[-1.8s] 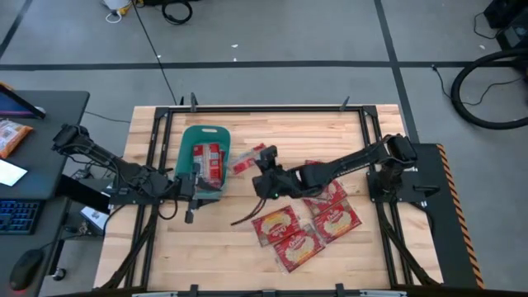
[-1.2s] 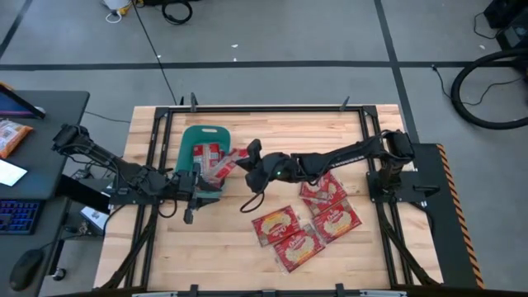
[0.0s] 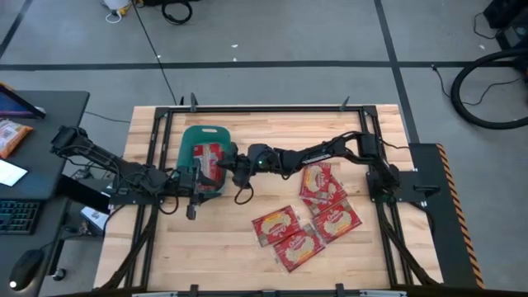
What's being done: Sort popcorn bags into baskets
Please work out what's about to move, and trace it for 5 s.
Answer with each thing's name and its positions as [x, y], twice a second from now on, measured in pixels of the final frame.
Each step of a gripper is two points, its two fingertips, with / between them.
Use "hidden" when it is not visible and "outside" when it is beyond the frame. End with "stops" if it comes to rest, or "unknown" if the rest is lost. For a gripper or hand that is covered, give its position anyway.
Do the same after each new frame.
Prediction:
robot's left gripper: [223, 185]/[222, 194] [223, 185]/[222, 194] [223, 186]/[222, 194] [223, 186]/[222, 195] [223, 186]/[222, 195] [224, 175]/[224, 184] stops
robot's right gripper: [217, 163]/[216, 163] [218, 160]/[216, 155] [226, 160]/[224, 155] [238, 166]/[237, 162] [266, 171]/[265, 164] [290, 182]/[290, 175] [305, 188]/[305, 181] [315, 200]/[316, 191] [317, 202]/[318, 190] [315, 196]/[315, 186] [316, 193]/[316, 183]

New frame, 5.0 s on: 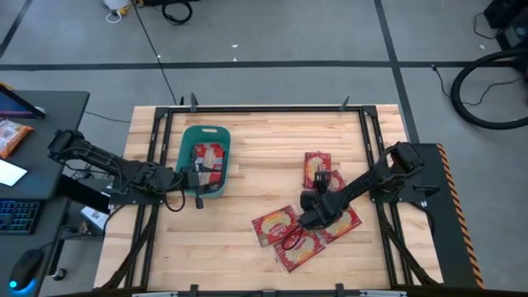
red popcorn bag: [318, 172] [311, 171] [304, 171] [290, 170] [275, 169] [260, 168] [249, 167] [245, 164] [229, 156] [214, 149] [205, 149]
robot's left gripper: [223, 171]/[224, 180] [223, 171]/[224, 180] [223, 171]/[224, 180] [227, 179]/[228, 187] [240, 168]/[242, 180] [246, 162]/[249, 175] [247, 164]/[248, 171] [247, 164]/[247, 165] [234, 158]/[235, 159] [215, 152]/[216, 154] [205, 155]/[205, 156]
robot's right gripper: [316, 193]/[316, 183] [316, 188]/[316, 187] [306, 182]/[306, 182] [285, 168]/[285, 168] [269, 159]/[269, 159] [257, 159]/[257, 159] [251, 159]/[251, 159] [250, 161]/[251, 157] [269, 161]/[271, 151] [281, 163]/[283, 154] [286, 156]/[289, 148]

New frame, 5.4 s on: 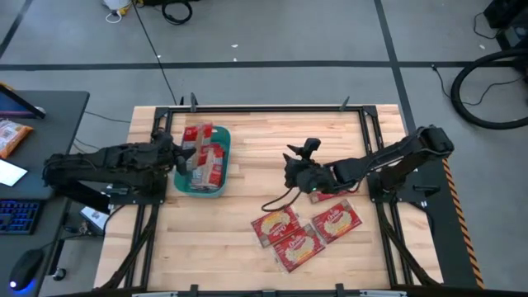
red popcorn bag: [196, 145] [203, 156] [207, 163] [210, 168] stops
red popcorn bag: [327, 187] [327, 187] [327, 187] [327, 187] [327, 187] [327, 187] [327, 187] [327, 187] [326, 187] [325, 184] [311, 181]
robot's left gripper: [197, 149]/[197, 149] [201, 160]/[201, 160] [200, 161]/[204, 162] [201, 150]/[206, 158] [226, 164]/[228, 175] [238, 167]/[240, 179] [242, 171]/[243, 182] stops
robot's right gripper: [284, 154]/[288, 146] [279, 158]/[283, 150] [278, 159]/[282, 151] [274, 167]/[277, 158] [271, 176]/[272, 167] [278, 189]/[279, 180] [286, 200]/[286, 191] [318, 199]/[320, 190] [330, 200]/[331, 187] [331, 196]/[332, 188] [321, 193]/[321, 192]

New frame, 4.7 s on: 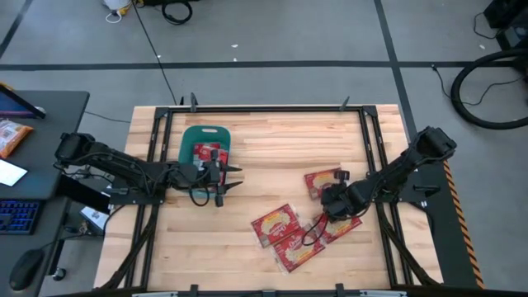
red popcorn bag: [325, 183] [301, 180] [278, 179] [273, 181] [268, 183] [262, 185] [223, 158] [206, 157] [201, 156] stops
robot's left gripper: [242, 170]/[244, 182] [244, 171]/[245, 183] [256, 173]/[257, 190] [267, 180]/[266, 196] [269, 183]/[270, 189] [262, 183]/[262, 185] [221, 157]/[222, 158] [203, 151]/[205, 155] [205, 156]/[210, 169] [227, 173]/[231, 188] [235, 173]/[237, 188]
robot's right gripper: [331, 195]/[331, 192] [310, 188]/[310, 188] [291, 186]/[291, 186] [280, 191]/[280, 191] [275, 193]/[274, 192] [278, 184]/[278, 178] [283, 180]/[283, 173] [284, 182]/[284, 175] [285, 185]/[285, 178] [298, 198]/[298, 191] [316, 211]/[317, 205]

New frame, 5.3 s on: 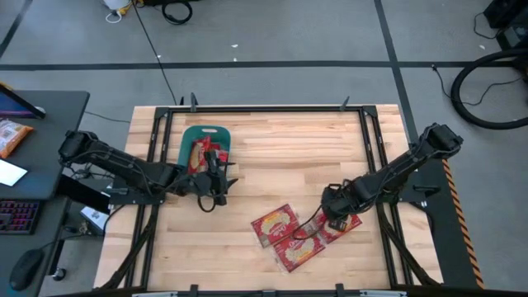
red popcorn bag: [337, 221] [337, 221] [337, 221] [337, 218] [338, 214] [336, 213] [333, 211] stops
robot's left gripper: [235, 164]/[238, 179] [235, 158]/[239, 172] [240, 157]/[242, 172] [241, 156]/[243, 171] [245, 167]/[244, 182] [246, 182]/[243, 197] [243, 188]/[241, 203] stops
robot's right gripper: [335, 214]/[337, 208] [347, 229]/[349, 223] [344, 237]/[344, 231] [343, 235]/[343, 230] [342, 226]/[342, 226] [328, 209]/[328, 209] [324, 210]/[325, 206] [320, 221]/[321, 213] [317, 228]/[317, 217] [320, 225]/[320, 214] [321, 222]/[321, 222]

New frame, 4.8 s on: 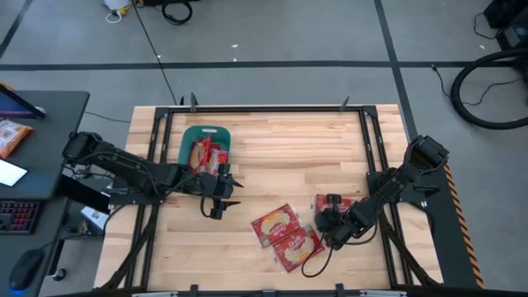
red popcorn bag: [336, 210] [329, 210] [322, 210] [322, 210] [322, 210] [319, 209] [316, 207] [304, 209] [291, 212] [283, 211] [280, 212]
robot's left gripper: [243, 187]/[241, 202] [248, 187]/[246, 203] [266, 194]/[264, 209] [267, 196]/[265, 210] [267, 196]/[264, 210] [267, 196]/[264, 210] [267, 195]/[264, 209] [272, 195]/[270, 209] [279, 199]/[275, 214] [278, 207]/[274, 222] [273, 200]/[272, 206]
robot's right gripper: [321, 222]/[322, 218] [317, 219]/[317, 219] [310, 215]/[310, 214] [337, 227]/[337, 219] [351, 222]/[350, 213] [343, 218]/[342, 210] [336, 218]/[336, 217] [324, 218]/[324, 217] [308, 213]/[308, 213] [300, 211]/[300, 211] [292, 219]/[292, 219]

